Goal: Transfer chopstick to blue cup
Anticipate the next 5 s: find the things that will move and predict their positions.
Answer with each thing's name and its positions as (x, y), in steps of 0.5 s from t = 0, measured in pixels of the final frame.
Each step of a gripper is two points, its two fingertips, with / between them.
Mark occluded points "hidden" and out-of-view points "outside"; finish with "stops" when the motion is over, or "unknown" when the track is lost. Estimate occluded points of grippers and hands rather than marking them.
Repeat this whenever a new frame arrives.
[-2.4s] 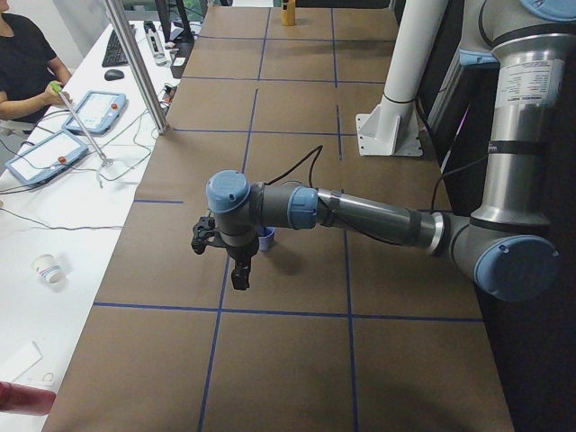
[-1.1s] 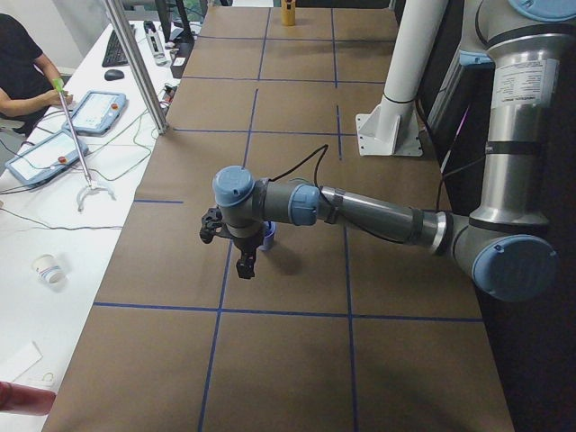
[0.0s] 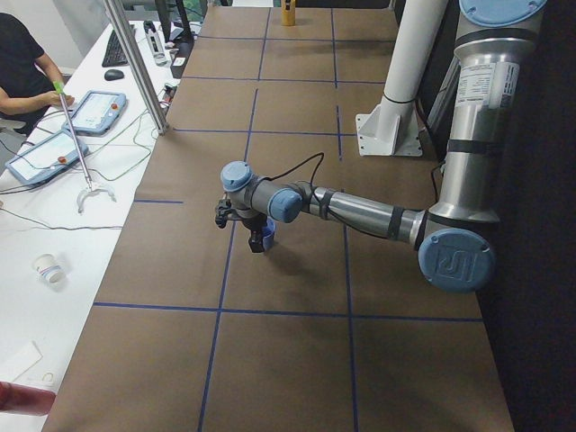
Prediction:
blue cup: (265, 236) (265, 235) (268, 209) (274, 167) (281, 126) (284, 121) stops
robot's left gripper: (262, 251)/(265, 228) (261, 248)/(263, 232) (255, 206)/(255, 205) (273, 134)/(272, 133) (283, 120)/(283, 119) (287, 123)/(287, 123) (286, 122)/(286, 112) (282, 122)/(282, 105) stops
robot's right gripper: (288, 10)/(287, 4) (288, 11)/(287, 5) (288, 11)/(287, 4) (288, 11)/(287, 5) (287, 12)/(286, 6) (287, 13)/(286, 7) (287, 13)/(286, 6) outside outside stops

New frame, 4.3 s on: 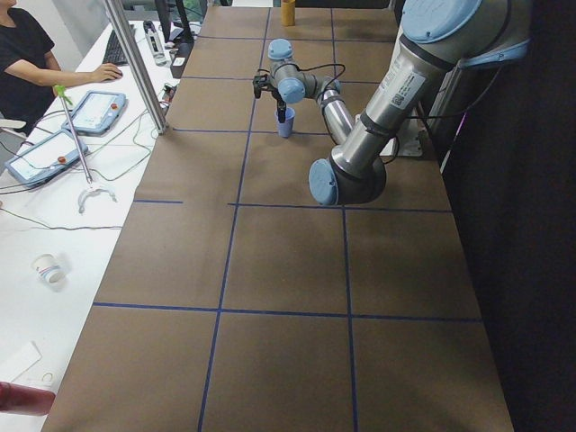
pink chopstick: hidden hidden hidden hidden hidden hidden hidden hidden (273, 39) (277, 71) hidden
robot's left gripper: (282, 122)/(282, 105) (283, 123)/(282, 106) (283, 124)/(283, 106) (283, 124)/(283, 107) (284, 124)/(284, 107) (284, 125)/(284, 108) (284, 124)/(284, 107) (283, 128)/(283, 110) (268, 127)/(268, 109) (258, 129)/(256, 110) (258, 129)/(256, 110)
robot's right gripper: outside outside outside outside outside outside outside outside (260, 22)/(260, 23) (267, 58)/(268, 58) (266, 71)/(266, 71)

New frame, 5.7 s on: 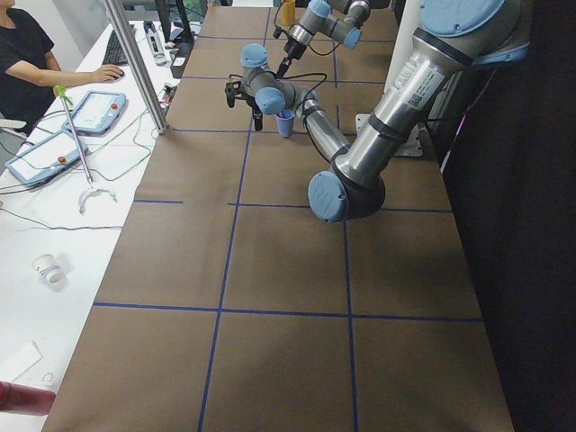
robot's left gripper: (259, 130)/(257, 111) (260, 139)/(259, 120) (242, 184)/(249, 164) (202, 239)/(218, 217) (209, 266)/(224, 239) (229, 276)/(240, 247) (263, 285)/(271, 254) stops
robot's right gripper: (273, 84)/(274, 83) (274, 67)/(276, 62) (264, 35)/(263, 28) (267, 11)/(263, 5) (271, 4)/outside (271, 4)/outside (279, 3)/outside (287, 2)/outside stops

